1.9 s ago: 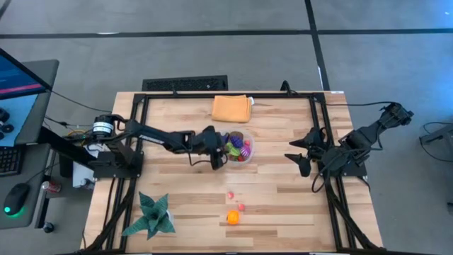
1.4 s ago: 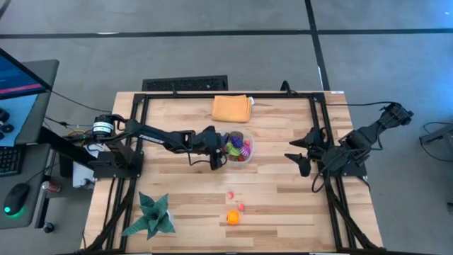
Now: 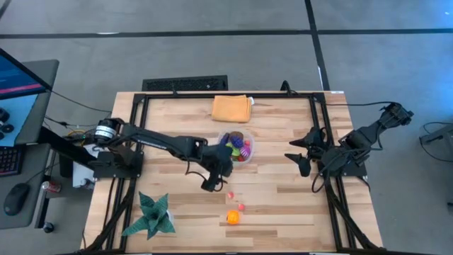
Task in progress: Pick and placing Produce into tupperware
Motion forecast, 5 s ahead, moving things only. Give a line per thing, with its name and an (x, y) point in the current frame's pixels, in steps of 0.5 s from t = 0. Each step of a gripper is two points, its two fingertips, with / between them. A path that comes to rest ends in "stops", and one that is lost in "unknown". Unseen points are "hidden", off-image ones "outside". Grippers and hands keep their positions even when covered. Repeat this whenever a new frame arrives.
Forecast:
small pink toy fruit: (230, 195) (230, 195) (231, 196) (231, 196) hidden hidden hidden hidden hidden (228, 157) (227, 157)
robot's left gripper: (231, 173)/(227, 182) (233, 186)/(228, 194) (233, 189)/(228, 198) (233, 190)/(228, 198) (234, 191)/(229, 199) (233, 193)/(230, 197) (236, 184)/(234, 188) (234, 157)/(233, 161) (233, 150)/(232, 155) (233, 147)/(232, 155) (225, 133)/(224, 143)
robot's right gripper: (285, 154)/(290, 142) (284, 155)/(289, 143) (282, 158)/(287, 146) (280, 161)/(285, 148) (279, 161)/(285, 149) (279, 161)/(285, 149) (279, 161)/(285, 149) (279, 161)/(285, 149) (279, 161)/(285, 149) (279, 168)/(283, 155) (262, 191)/(263, 177)

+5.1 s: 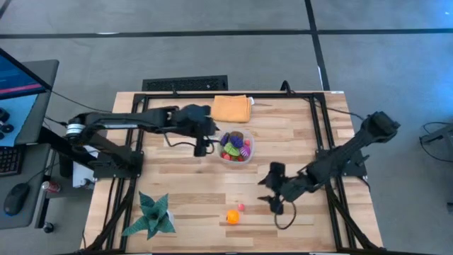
small pink toy fruit: (241, 207) (241, 207) (241, 208) (241, 208) (242, 206) (246, 192) (249, 178) (249, 162) (247, 143) (247, 139) (246, 139)
robot's left gripper: (220, 131)/(219, 141) (198, 124)/(198, 134) (188, 120)/(189, 130) stops
robot's right gripper: (258, 197)/(259, 182) (248, 211)/(248, 198) (239, 217)/(240, 203) (239, 214)/(240, 202) (241, 209)/(242, 203) (244, 206)/(245, 201) (246, 186)/(248, 181) (247, 166)/(249, 161) (247, 147)/(249, 142) (247, 139)/(249, 134) (244, 142)/(246, 138)

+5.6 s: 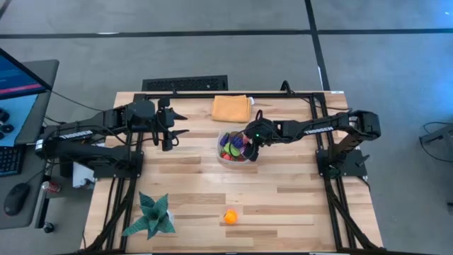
robot's right gripper: (243, 145)/(247, 137) (247, 160)/(249, 150) (242, 194)/(242, 184) (237, 215)/(234, 203) (238, 216)/(231, 205) (230, 216)/(221, 203) (231, 225)/(219, 211) (232, 224)/(221, 210) (233, 227)/(221, 213) stops

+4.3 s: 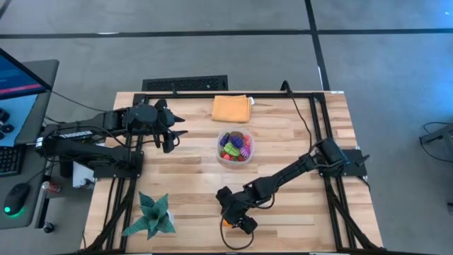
orange toy pepper: (229, 220) (229, 219) (230, 217) (229, 209) (226, 196) (223, 183) (227, 161) (232, 144) stops
robot's left gripper: (185, 121)/(187, 130) (185, 120)/(187, 130) (185, 120)/(187, 130) (185, 120)/(187, 130) (185, 120)/(187, 129) (185, 120)/(187, 129) (182, 117)/(184, 127) (175, 114)/(178, 124) stops
robot's right gripper: (233, 227)/(222, 213) (232, 225)/(223, 213) (233, 223)/(225, 213) (232, 220)/(226, 210) (226, 211)/(222, 201) (223, 197)/(219, 187) (223, 168)/(221, 158) (230, 152)/(231, 142) (224, 150)/(227, 141) stops

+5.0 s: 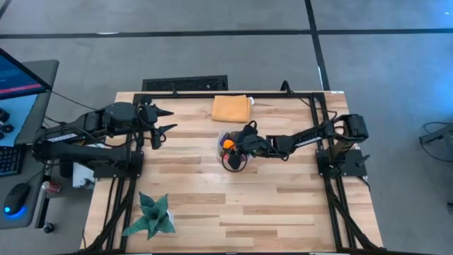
orange toy pepper: (229, 145) (226, 148) (226, 150) stops
robot's left gripper: (174, 114)/(177, 124) (174, 113)/(177, 123) (174, 113)/(177, 123) (174, 113)/(177, 123) (175, 109)/(178, 120) (170, 115)/(172, 125) (169, 121)/(172, 131) (166, 122)/(168, 131) (166, 122)/(168, 131) (166, 125)/(168, 135) (167, 127)/(168, 137)
robot's right gripper: (223, 148)/(228, 140) (222, 152)/(226, 143) (219, 152)/(224, 143) (218, 151)/(224, 140) (221, 136)/(227, 123) (243, 141)/(248, 127) (253, 141)/(257, 127) (272, 138)/(274, 124) (279, 138)/(279, 123) (289, 138)/(289, 122) (301, 136)/(303, 119)

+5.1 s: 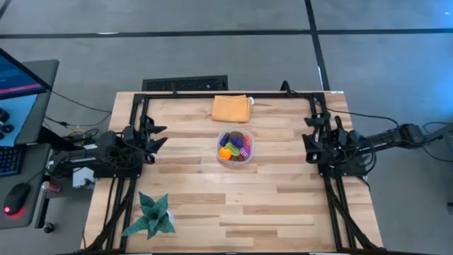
robot's left gripper: (167, 128)/(168, 137) (167, 128)/(168, 137) (169, 129)/(169, 139) (169, 129)/(170, 138) (173, 132)/(174, 142) (177, 140)/(177, 149) (177, 146)/(176, 156) stops
robot's right gripper: (302, 135)/(304, 118) (307, 135)/(308, 119) (301, 145)/(297, 130) (293, 149)/(290, 134) (285, 154)/(283, 141) (283, 150)/(283, 138) (283, 149)/(283, 136) (283, 151)/(283, 137) (283, 157)/(281, 143) (285, 156)/(283, 141) (285, 159)/(283, 145)

